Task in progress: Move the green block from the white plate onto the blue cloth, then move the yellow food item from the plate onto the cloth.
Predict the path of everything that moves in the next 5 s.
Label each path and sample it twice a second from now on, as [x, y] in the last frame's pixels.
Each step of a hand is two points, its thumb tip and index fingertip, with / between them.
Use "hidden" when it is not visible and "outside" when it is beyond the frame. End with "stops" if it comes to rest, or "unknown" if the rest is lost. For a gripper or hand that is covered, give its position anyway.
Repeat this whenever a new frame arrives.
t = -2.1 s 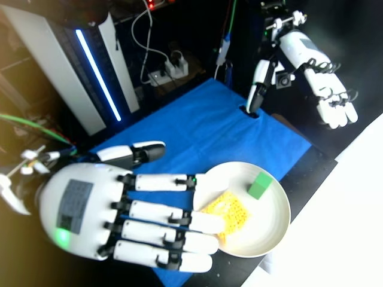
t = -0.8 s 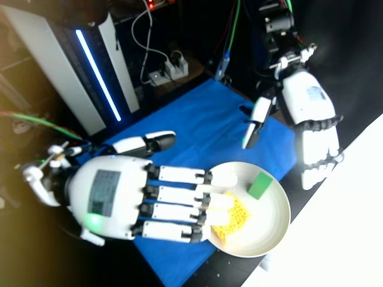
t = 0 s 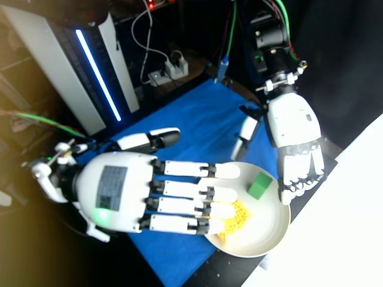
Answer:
green block: [260, 185] [260, 185] [260, 185] [259, 185] [256, 180] [254, 176] [255, 171] [257, 152] [247, 136] [238, 122] [235, 119]
left robot hand: [178, 135]/[239, 172] [181, 134]/[240, 169] [182, 132]/[242, 164] [183, 130]/[243, 158] [183, 128]/[243, 156] [184, 127]/[243, 153] [184, 127]/[243, 152] [183, 126]/[243, 154] [183, 126]/[243, 155] [184, 125]/[244, 155] [187, 125]/[245, 151]
right robot hand: [235, 160]/[285, 203] [249, 167]/[279, 208] [239, 168]/[272, 208] [239, 169]/[273, 206] [241, 171]/[263, 194] [244, 172]/[254, 183] [245, 166]/[254, 178] [244, 145]/[259, 154] [234, 128]/[242, 136] [224, 114]/[227, 122] [221, 114]/[224, 124]

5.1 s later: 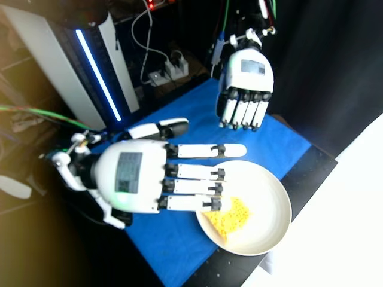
green block: [234, 118] [232, 127] [233, 129] stops
yellow noodle block: [226, 216] [226, 216] [226, 216] [226, 216] [226, 215] [226, 215] [226, 214] [224, 213] [225, 205] [216, 174] [200, 148]
left robot hand: [187, 125]/[245, 150] [185, 123]/[245, 151] [185, 123]/[245, 152] [187, 127]/[247, 157] [196, 150]/[252, 181] [206, 172]/[258, 205] [213, 188]/[261, 219] [211, 196]/[249, 221] [214, 187]/[249, 198] [207, 151]/[237, 159] [192, 125]/[217, 131]
right robot hand: [220, 114]/[224, 124] [221, 120]/[224, 130] [224, 122]/[228, 129] [226, 122]/[234, 129] [226, 118]/[247, 133] [227, 114]/[260, 137] [226, 111]/[267, 139] [225, 110]/[266, 138] [225, 110]/[265, 138] [224, 110]/[266, 139] [222, 109]/[266, 139]

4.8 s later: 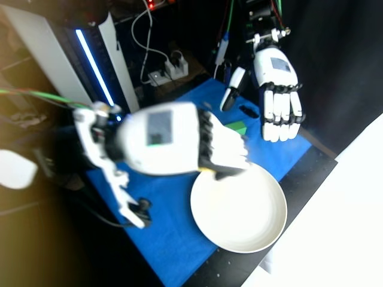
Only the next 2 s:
yellow noodle block: [209, 152] [185, 142] [169, 158] stops
left robot hand: [202, 127]/[228, 134] [178, 121]/[200, 127] [159, 139]/[178, 151] [158, 132]/[201, 145] [155, 123]/[208, 142]
right robot hand: [223, 109]/[266, 139] [221, 109]/[264, 139] [224, 108]/[269, 136] [225, 108]/[270, 135] [222, 103]/[271, 129]

